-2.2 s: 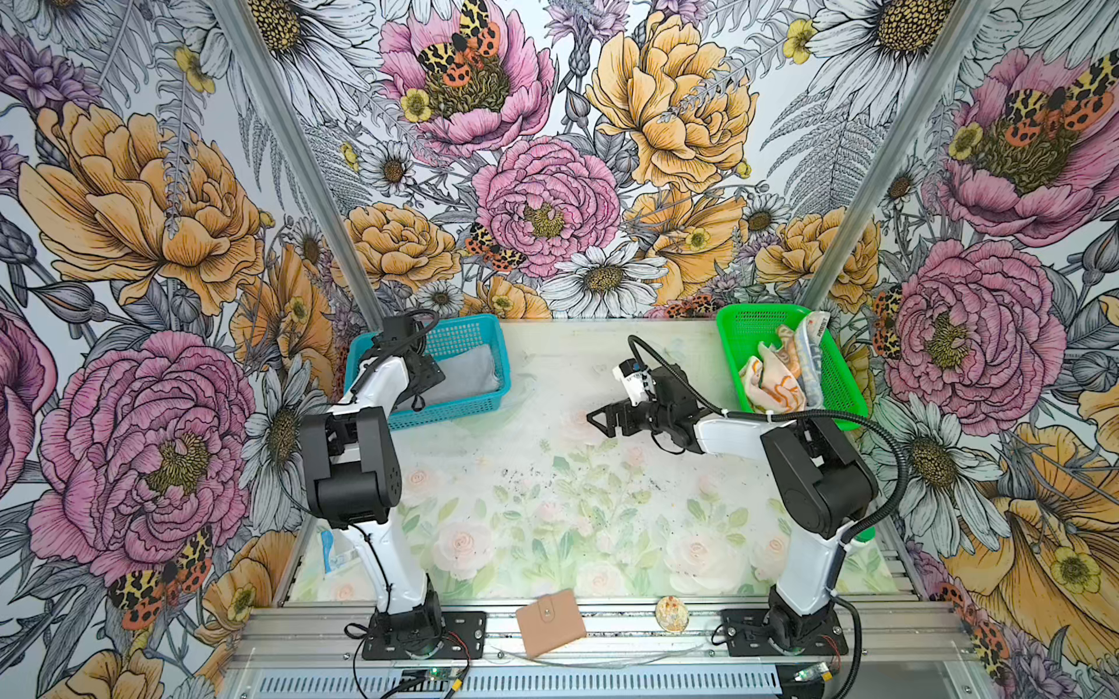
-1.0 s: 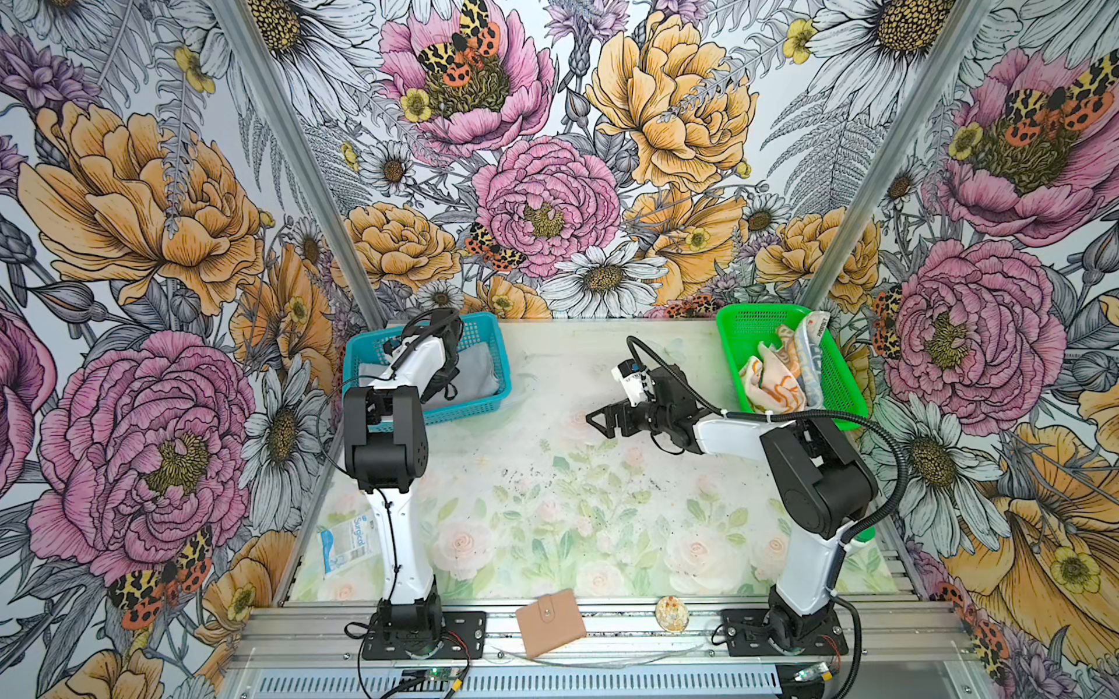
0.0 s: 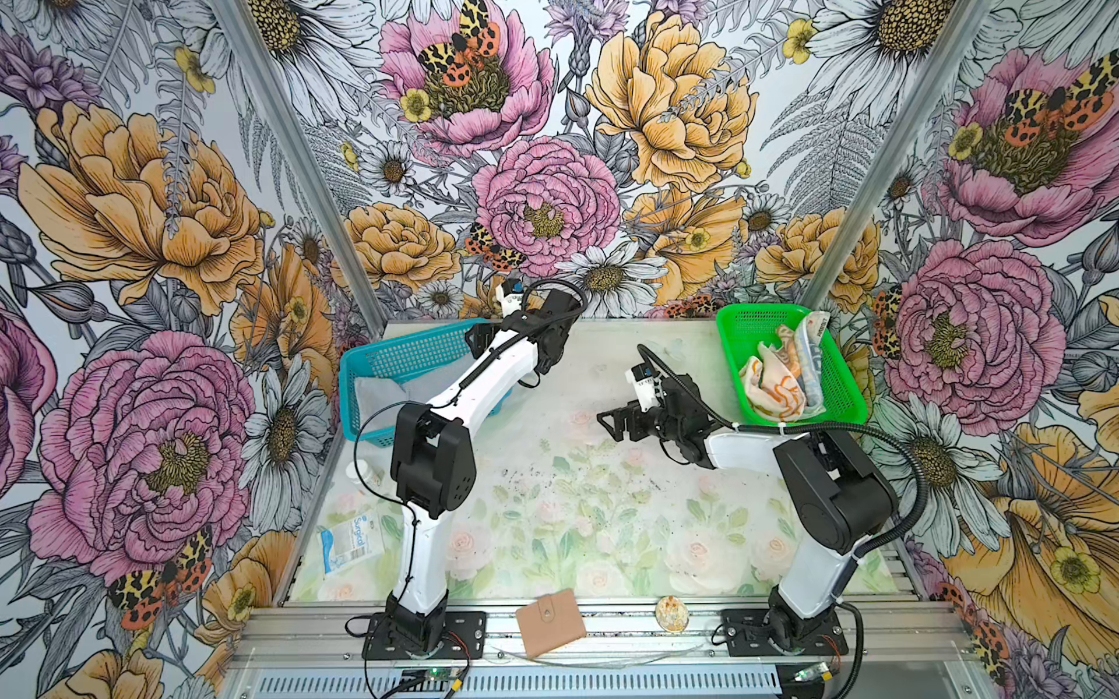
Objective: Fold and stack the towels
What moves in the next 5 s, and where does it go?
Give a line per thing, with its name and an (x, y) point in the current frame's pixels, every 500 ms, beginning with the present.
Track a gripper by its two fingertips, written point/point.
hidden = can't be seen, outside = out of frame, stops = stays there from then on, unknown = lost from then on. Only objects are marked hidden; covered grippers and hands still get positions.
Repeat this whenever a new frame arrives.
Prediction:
orange and white patterned towel: (773, 381) (773, 381) (773, 381) (773, 382) (773, 385) (751, 359) (669, 326) (624, 450) (630, 459) (639, 464) (640, 465)
pale patterned towel: (804, 358) (804, 358) (804, 358) (804, 358) (804, 358) (797, 360) (779, 364) stops
left gripper: (559, 355)/(540, 369) (566, 355)/(551, 381) (628, 398)/(600, 428) (643, 408)/(610, 438) (636, 398)/(605, 429) (630, 390)/(599, 423) (610, 373)/(581, 408) (592, 368)/(569, 401) (581, 390)/(567, 415) (585, 413)/(570, 436) (588, 425)/(572, 448)
right gripper: (596, 416)/(619, 440) (608, 407)/(629, 437) (729, 341)/(727, 370) (762, 352)/(756, 375) (748, 358)/(746, 376) (735, 337)/(737, 342) (696, 290)/(695, 296) (684, 421)/(683, 431) (706, 444)/(701, 468) (692, 412)/(690, 438) (652, 383)/(654, 407)

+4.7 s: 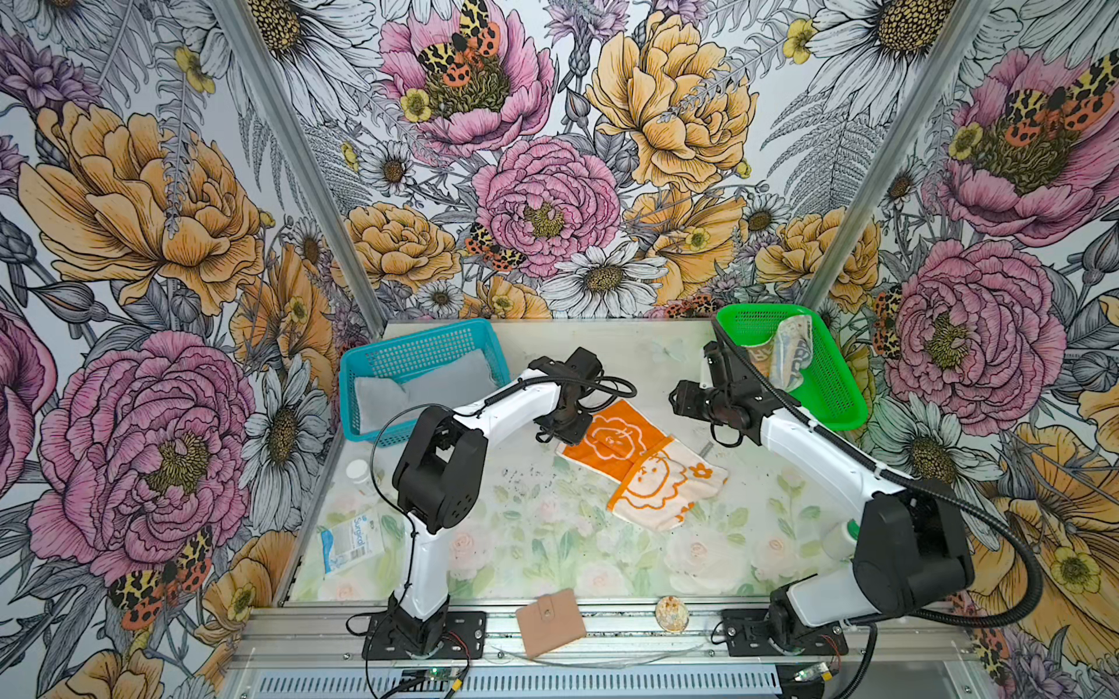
orange and white patterned towel: (640, 465) (640, 465) (640, 465) (640, 465) (640, 465) (640, 467) (626, 447) (598, 398) (611, 394) (626, 426) (603, 457)
left gripper: (591, 421)/(575, 444) (585, 428)/(570, 450) (584, 433)/(566, 455) (580, 440)/(566, 455) (571, 447)/(564, 454) (568, 447)/(563, 454) (559, 428)/(554, 433) (565, 379)/(560, 384) (569, 357)/(564, 363) (561, 351)/(556, 356) (553, 356)/(548, 361)
right gripper: (673, 388)/(673, 412) (638, 379)/(640, 403) (616, 377)/(620, 399) (614, 386)/(618, 401) (614, 395)/(618, 401) (615, 398)/(619, 404) (621, 365)/(624, 372) (647, 320)/(650, 326) (694, 309)/(697, 315) (710, 321)/(712, 328) (677, 347)/(679, 354)

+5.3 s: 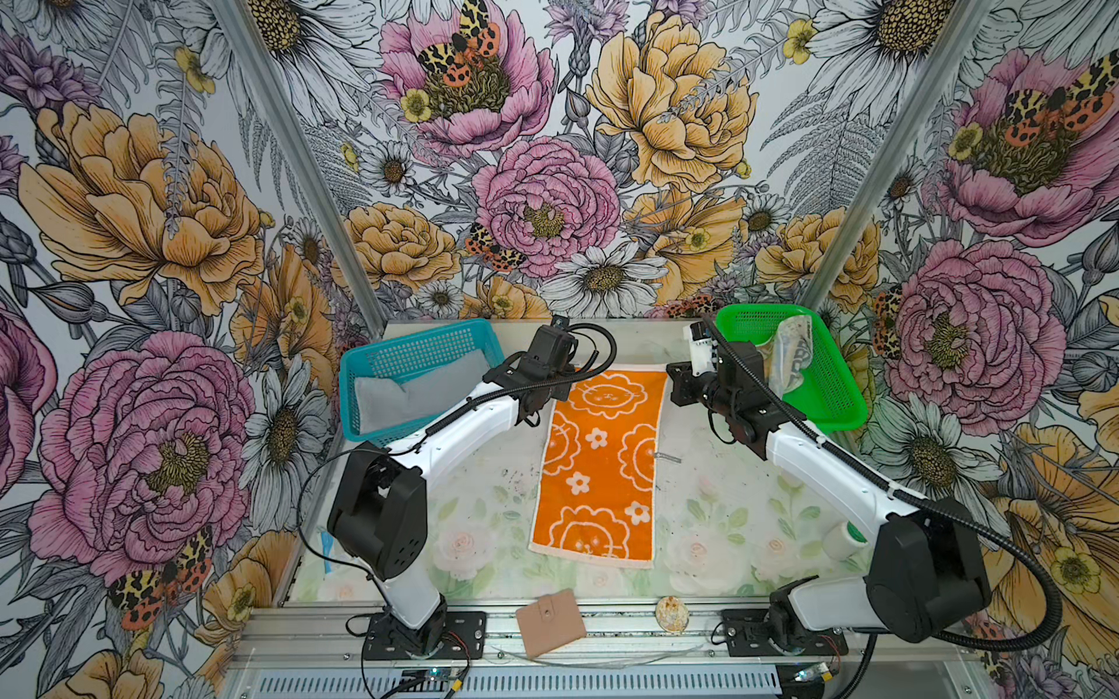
left gripper: (565, 376)/(559, 381) (564, 366)/(554, 374) (562, 383)/(549, 394) (555, 473)/(539, 487) (546, 543)/(530, 557) (549, 548)/(534, 564) (552, 545)/(536, 561) (548, 546)/(535, 561) (542, 549)/(534, 562) (543, 550)/(538, 557) (549, 552)/(543, 559)
right gripper: (666, 367)/(670, 374) (659, 358)/(664, 374) (659, 368)/(666, 393) (663, 439)/(676, 468) (646, 513)/(662, 540) (642, 540)/(658, 566) (644, 554)/(659, 579) (644, 560)/(657, 585) (641, 560)/(652, 582) (637, 560)/(644, 574) (638, 555)/(641, 562)

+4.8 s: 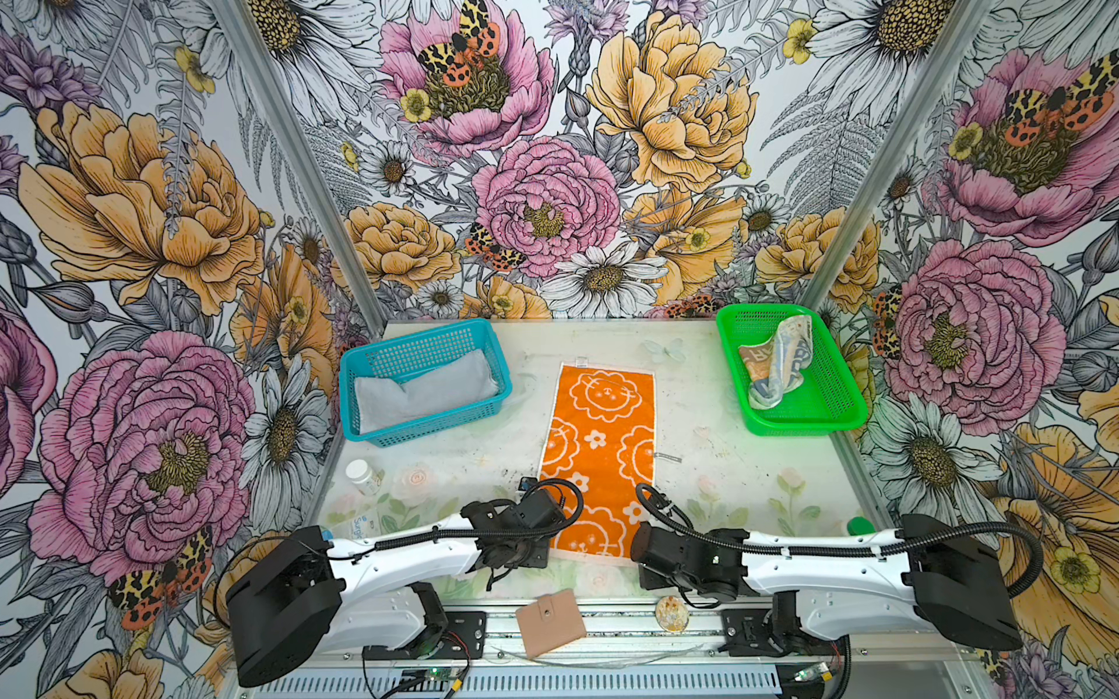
orange and white patterned towel: (598, 467) (601, 468) (605, 477) (603, 470) (603, 470) (603, 470) (603, 470) (604, 471) (606, 452) (607, 434) (606, 431)
left gripper: (544, 550)/(539, 557) (556, 554)/(551, 561) (554, 550)/(549, 557) (553, 529)/(547, 536) (550, 531)/(544, 538) (547, 533)/(541, 540) (544, 535)/(539, 542) (550, 546)/(545, 553) (557, 487)/(554, 493) (569, 412)/(566, 419) (575, 391)/(572, 398)
right gripper: (633, 557)/(636, 564) (645, 552)/(649, 559) (654, 538)/(657, 545) (647, 552)/(663, 580) (635, 553)/(647, 574) (622, 553)/(631, 569) (610, 554)/(615, 563) (636, 543)/(640, 550) (656, 478)/(659, 485) (663, 415)/(664, 421) (659, 396)/(661, 403)

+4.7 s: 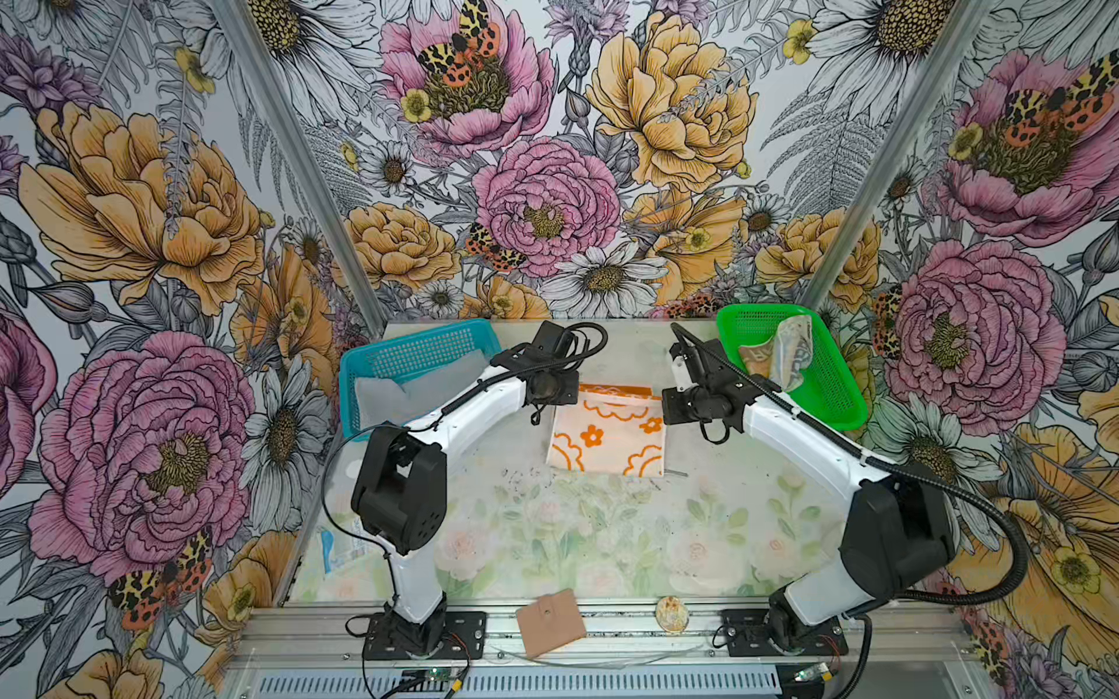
left gripper: (575, 391)/(572, 398) (575, 391)/(572, 398) (575, 392)/(571, 399) (573, 390)/(568, 398) (572, 385)/(561, 398) (571, 415)/(559, 428) (570, 445)/(557, 458) (569, 467)/(555, 481) stops
right gripper: (663, 398)/(664, 405) (656, 395)/(658, 402) (654, 391)/(656, 398) (647, 392)/(650, 402) (650, 386)/(655, 405) (654, 410)/(657, 430) (659, 435)/(660, 454) (662, 455)/(663, 474) (660, 456)/(664, 475) (654, 457)/(660, 474) (653, 466)/(659, 480)

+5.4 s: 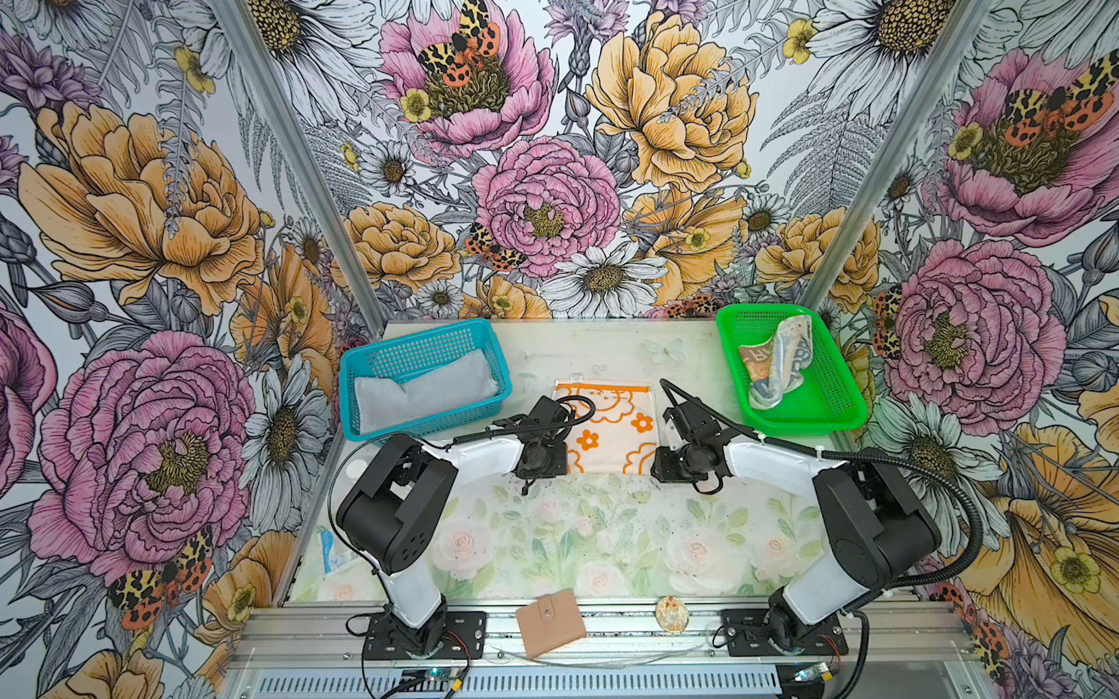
orange and white patterned towel: (605, 428) (605, 430) (610, 446) (613, 457) (611, 449) (610, 444) stops
left gripper: (563, 468)/(559, 474) (563, 470)/(559, 475) (564, 489)/(561, 494) (566, 488)/(562, 493) (568, 454)/(565, 459) (568, 436)/(565, 441) (568, 420)/(565, 425) (568, 420)/(562, 431) (571, 427)/(563, 441) stops
right gripper: (650, 470)/(654, 477) (647, 467)/(650, 472) (658, 487)/(660, 492) (663, 488)/(665, 493) (655, 454)/(658, 459) (655, 437)/(657, 443) (656, 424)/(657, 431) (645, 423)/(650, 436) (626, 422)/(634, 439) (617, 423)/(626, 440) (615, 428)/(624, 444)

